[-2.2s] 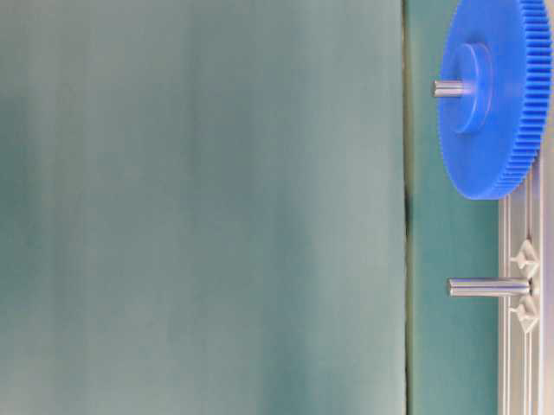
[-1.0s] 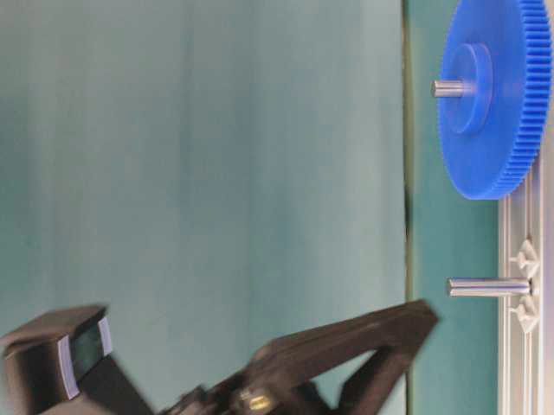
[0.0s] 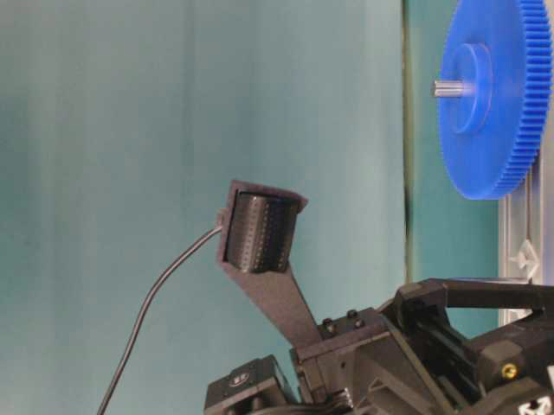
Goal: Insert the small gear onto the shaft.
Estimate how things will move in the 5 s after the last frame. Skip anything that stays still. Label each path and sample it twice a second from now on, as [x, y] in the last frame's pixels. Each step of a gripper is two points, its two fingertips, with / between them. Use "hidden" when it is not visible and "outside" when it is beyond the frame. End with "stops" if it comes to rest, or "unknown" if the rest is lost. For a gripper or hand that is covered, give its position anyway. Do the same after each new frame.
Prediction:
small blue gear: hidden hidden hidden hidden hidden [385, 308] [407, 300] [430, 292] [449, 286] stops
black robot gripper: outside outside outside outside outside [380, 319]/[361, 298] [403, 309]/[384, 289] [426, 300]/[406, 280] [445, 292]/[424, 274] stops

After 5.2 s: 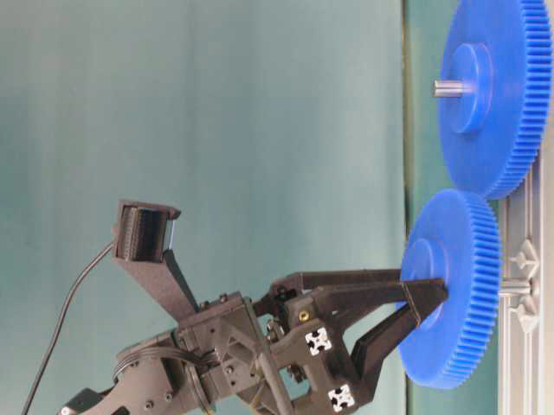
small blue gear: [451, 289] [509, 288] stops
black robot gripper: [447, 290]/[426, 278] [480, 338]/[463, 334] [462, 328]/[450, 325] outside outside outside outside outside outside outside outside

